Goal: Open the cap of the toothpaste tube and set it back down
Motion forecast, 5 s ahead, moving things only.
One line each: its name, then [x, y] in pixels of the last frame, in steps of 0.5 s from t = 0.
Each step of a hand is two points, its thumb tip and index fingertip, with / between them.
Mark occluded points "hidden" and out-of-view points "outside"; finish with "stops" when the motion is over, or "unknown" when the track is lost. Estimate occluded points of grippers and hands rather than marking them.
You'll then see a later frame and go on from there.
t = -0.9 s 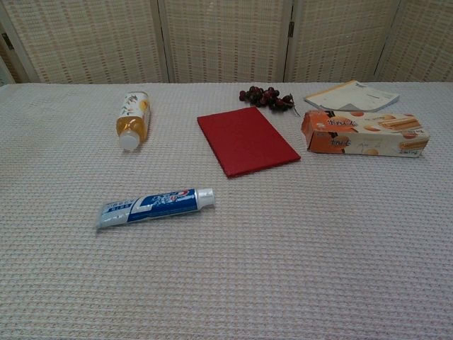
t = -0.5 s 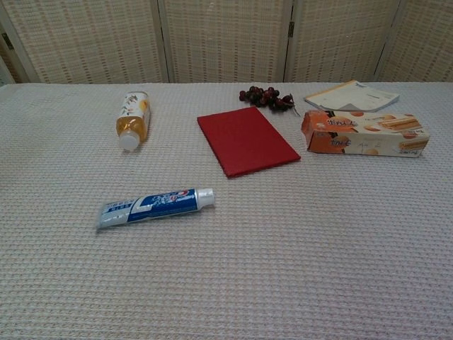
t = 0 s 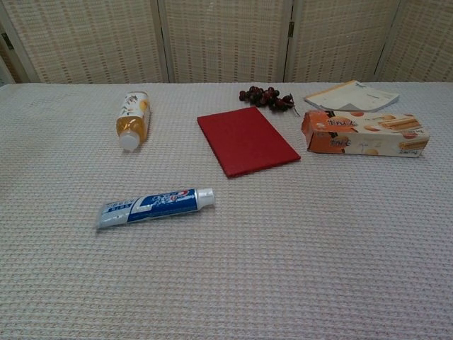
blue and white toothpaste tube: [156, 207] [156, 207] [156, 207] [156, 207] [157, 206] [157, 206] [157, 206] [156, 207] [153, 205] [150, 186] [176, 128]
left robot hand: outside [0, 166]/[16, 86] [84, 211]/[133, 135] [124, 222]/[164, 157] [125, 210]/[159, 154] [131, 212]/[163, 167] [139, 222]/[166, 188] [144, 218]/[161, 193] [146, 215]/[155, 194] [145, 196]/[151, 175] [166, 143]/[171, 113]

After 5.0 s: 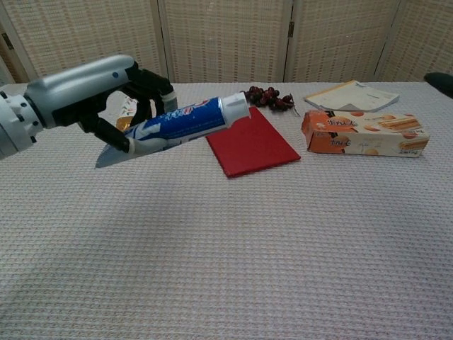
blue and white toothpaste tube: [176, 128] [188, 100] [194, 81] [193, 80] [192, 82] [186, 93] [185, 103] [171, 113] [160, 150] [161, 183] [161, 191]
left robot hand: [166, 143]/[171, 113] [177, 117]/[182, 83] [182, 99]/[186, 62] [180, 100]/[186, 61] [176, 105]/[182, 66] [172, 116]/[177, 76] [171, 124]/[178, 86] [160, 131]/[167, 96] [151, 163]/[159, 137] [149, 191]/[168, 164] [85, 162]/[109, 131]
right robot hand: [425, 76]/[452, 0] [342, 69]/[365, 0] [287, 65]/[305, 0] [278, 65]/[292, 0] [273, 60]/[287, 0] [273, 49]/[291, 0] [263, 49]/[281, 0] [292, 51]/[313, 0] [395, 46]/[408, 0] outside outside

